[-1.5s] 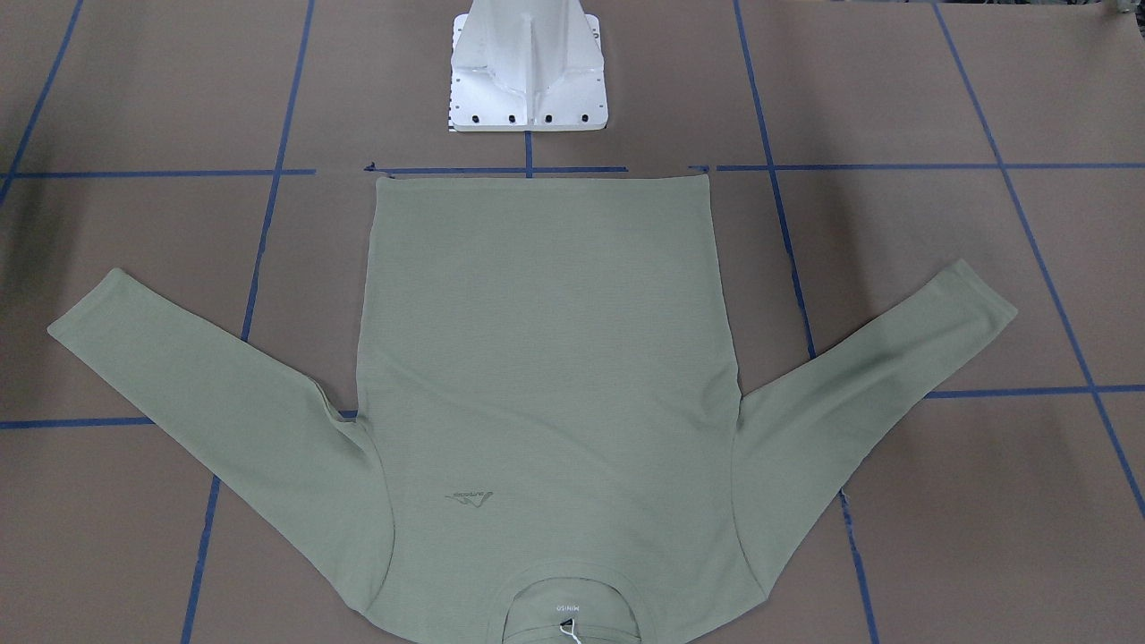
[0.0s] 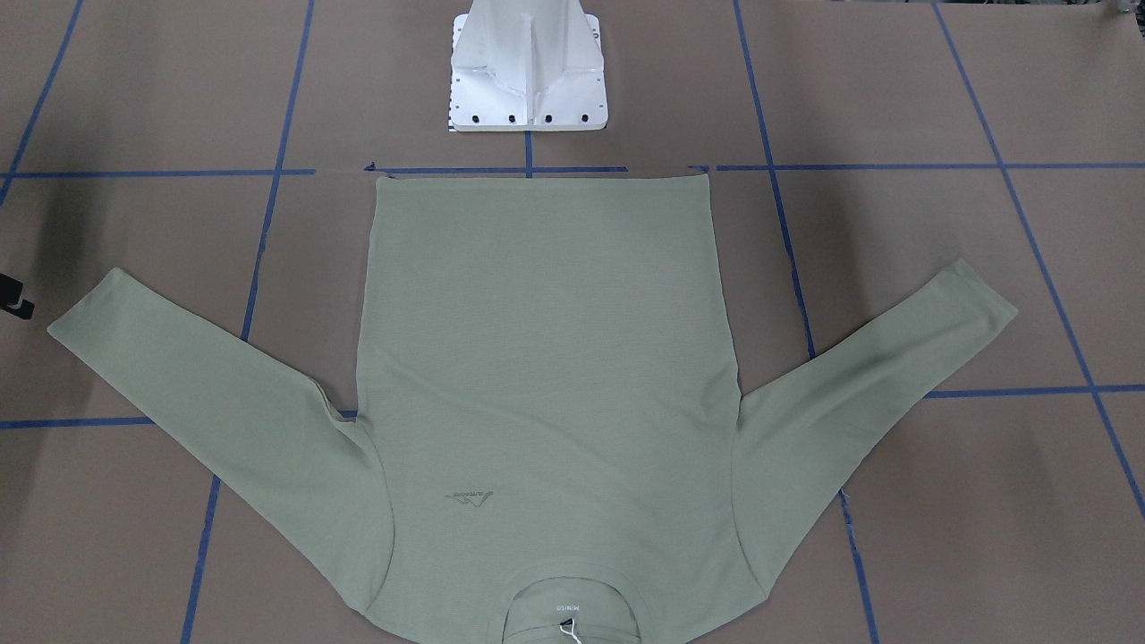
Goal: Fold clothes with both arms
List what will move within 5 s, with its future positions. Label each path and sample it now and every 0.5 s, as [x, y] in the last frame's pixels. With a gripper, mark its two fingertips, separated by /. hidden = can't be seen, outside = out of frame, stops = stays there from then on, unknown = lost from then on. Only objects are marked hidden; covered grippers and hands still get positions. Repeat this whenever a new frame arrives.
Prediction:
green long-sleeved shirt: [542, 419] [542, 419] [542, 419] [542, 419] [542, 419] [546, 419] [552, 420] [567, 420] [587, 419] stops
robot's left gripper: outside outside outside outside/[1134, 270] outside/[1134, 270] outside/[1133, 269] outside/[1133, 269] outside/[1133, 269] outside/[1127, 264] stops
robot's right gripper: [27, 312]/outside [67, 314]/[13, 315] [75, 327]/[23, 327] [76, 332]/[32, 330] [71, 336]/[60, 336] [85, 326]/[83, 326] [175, 332]/[174, 332] [419, 355]/[417, 354] [618, 353]/[616, 352] [704, 331]/[702, 331] [727, 343]/[699, 340]

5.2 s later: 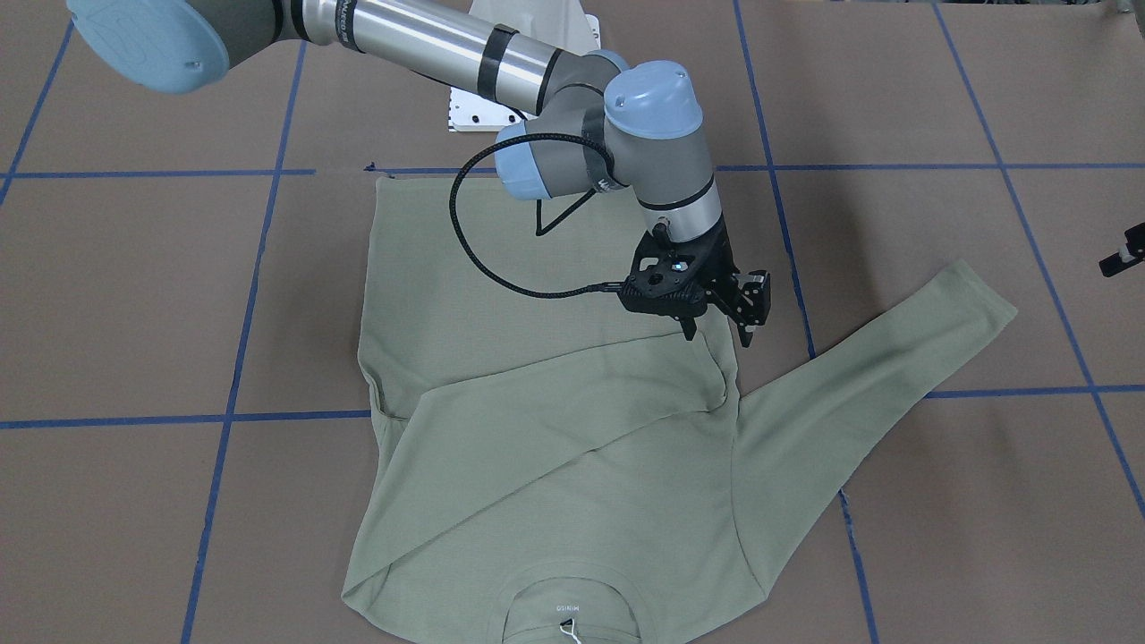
green long-sleeved shirt: [592, 413] [592, 413] [592, 413] [592, 413] [592, 413] [592, 413] [592, 413] [591, 413] [584, 416] [572, 419] [558, 419]
robot's left gripper: outside/[1101, 272] [1102, 302]/[1052, 290] [1045, 303]/[999, 293] [1039, 311]/[994, 302] [1037, 318]/[992, 307] [1030, 318]/[989, 308] [1011, 316]/[996, 313] [977, 301]/[976, 301] [902, 297]/[900, 296] [731, 315]/[729, 314] [436, 365]/[433, 365]
robot's right gripper: [742, 342]/[693, 337] [623, 341]/[561, 327] [462, 338]/[406, 325] [442, 336]/[386, 324] [442, 336]/[386, 324] [443, 336]/[387, 324] [447, 332]/[391, 320] [437, 334]/[381, 323] [345, 344]/[291, 331] [230, 353]/[179, 340] [160, 352]/[108, 339]

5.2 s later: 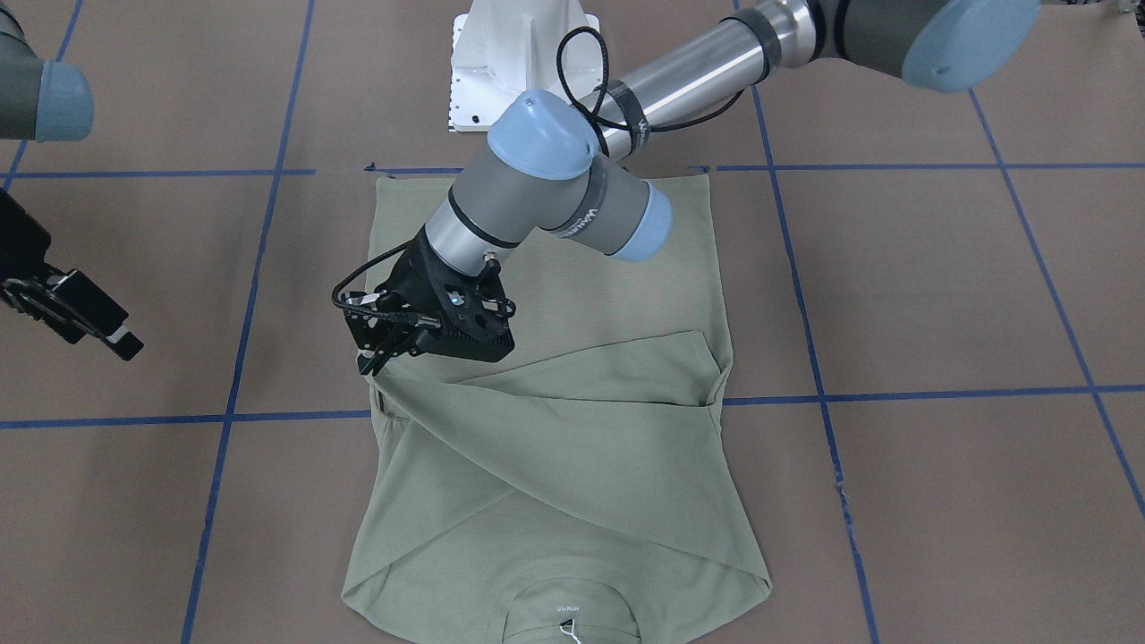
robot's left gripper: [371, 371]/[368, 371] [366, 377]/[325, 373] [446, 335]/[385, 325] [577, 325]/[524, 312] [601, 325]/[549, 313] [602, 322]/[551, 309] [600, 320]/[549, 307] [603, 314]/[552, 301] [647, 258]/[599, 257] [687, 204]/[642, 210] [721, 197]/[679, 209]
robot's right gripper: [137, 353]/[86, 338] [134, 352]/[84, 336] [295, 303]/[248, 289] [411, 234]/[371, 219] [423, 199]/[387, 182] [407, 199]/[375, 182] [399, 199]/[370, 183] [388, 189]/[387, 188] [389, 173]/[387, 172] stops

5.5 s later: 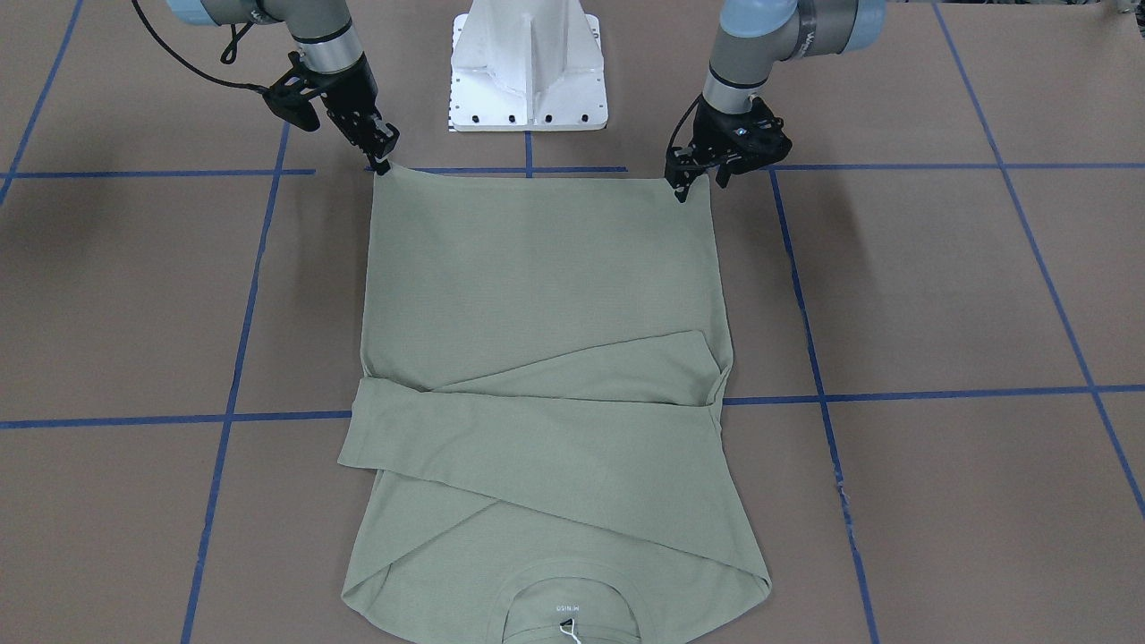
green long-sleeved shirt: [551, 419] [551, 419] [551, 419] [551, 418] [548, 416] [544, 392] [540, 375] [542, 395] [546, 429] [548, 442] [549, 451]
robot's left gripper: [718, 188]/[680, 201] [714, 180]/[677, 192] [716, 184]/[682, 196] [711, 185]/[685, 195] [690, 180]/[689, 181] [666, 128]/[665, 129] [659, 103]/[657, 103] [689, 197]/[688, 197] [732, 335]/[731, 335] [768, 435]/[767, 436] [764, 478]/[763, 479]
robot's right gripper: [384, 173]/[382, 172] [384, 173]/[382, 172] [382, 174]/[381, 173] [382, 174]/[380, 173] [384, 172]/[382, 171] [370, 154]/[368, 153] [357, 132]/[355, 131] [349, 235]/[347, 235] [344, 403]/[342, 402] [343, 502]/[341, 501] [338, 533]/[336, 532]

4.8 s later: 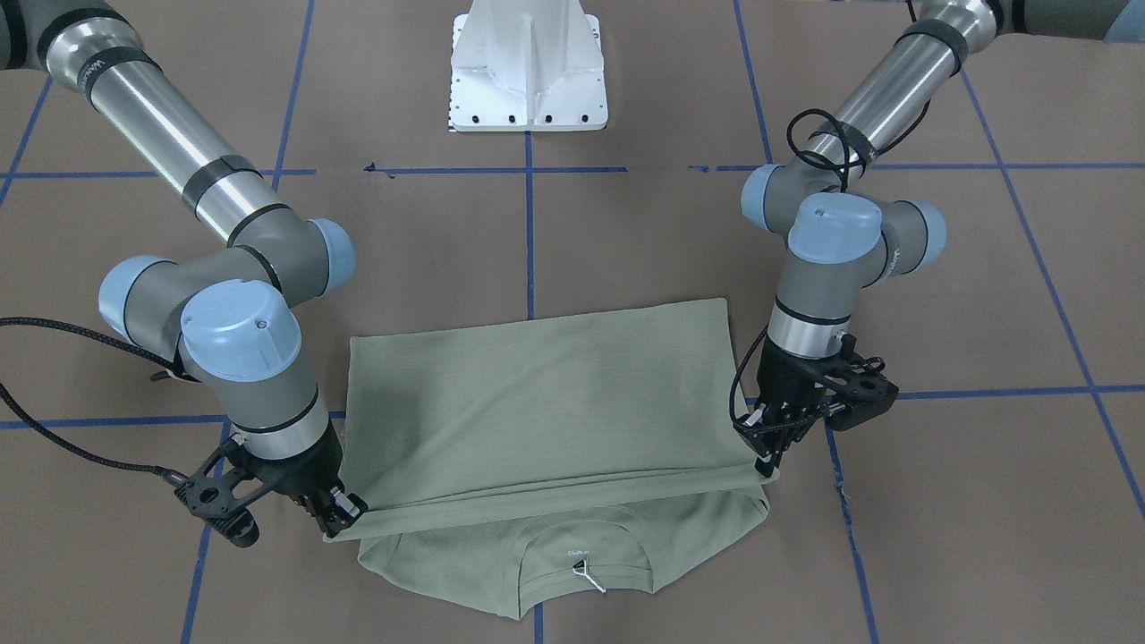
green long-sleeved shirt: [549, 451] [549, 452] [549, 453] [549, 453] [549, 453] [549, 453] [549, 453] [548, 450] [511, 379] [468, 294] [451, 262]
robot's left gripper: [767, 471]/[765, 471] [764, 483]/[762, 484] [780, 487]/[768, 491] [776, 482]/[753, 487] [765, 473]/[742, 478] [764, 474]/[741, 479] [763, 474]/[741, 479] [763, 473]/[740, 478] [735, 430]/[707, 433] [717, 352]/[662, 346] [697, 305]/[644, 295]
robot's right gripper: [336, 527]/[334, 526] [340, 539]/[338, 538] [352, 548]/[330, 533] [342, 486]/[308, 463] [360, 399]/[333, 372] [371, 362]/[345, 338] [366, 356]/[349, 340] [355, 336]/[354, 335] [360, 212]/[359, 212] [383, 92]/[382, 91] [391, 66]/[370, 54]

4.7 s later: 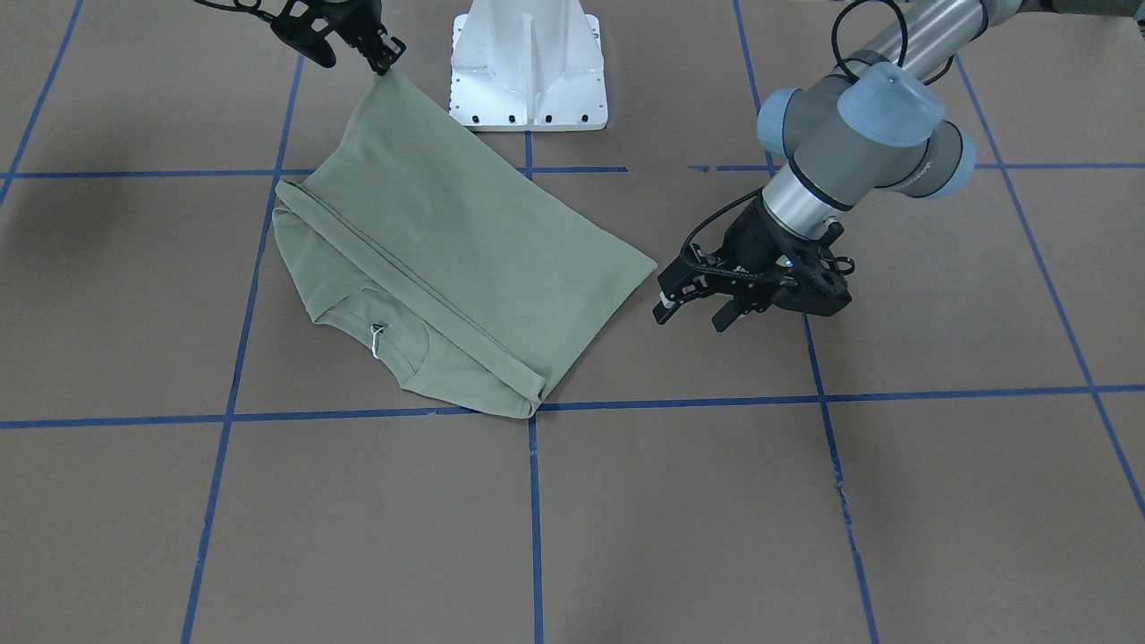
green long-sleeved shirt: [451, 261] [451, 262] [451, 262] [451, 263] [451, 263] [456, 268] [472, 283] [489, 298] [511, 339] [530, 379] [535, 391]
robot's left gripper: [714, 331]/[659, 323] [689, 285]/[638, 278] [675, 246]/[626, 254] [665, 243]/[620, 253] [648, 247]/[620, 253] [645, 252]/[623, 258] [643, 258]/[628, 262] [670, 311]/[669, 311] [670, 447]/[669, 447] [660, 528]/[659, 528] [665, 555]/[664, 555]
robot's right gripper: [384, 72]/[381, 70] [395, 77]/[363, 57] [392, 160]/[347, 134] [385, 215]/[337, 189] [388, 237]/[340, 213] [389, 240]/[341, 216] [390, 242]/[341, 218] [390, 243]/[342, 219] [394, 243]/[346, 220] [410, 252]/[362, 233] [423, 252]/[374, 233]

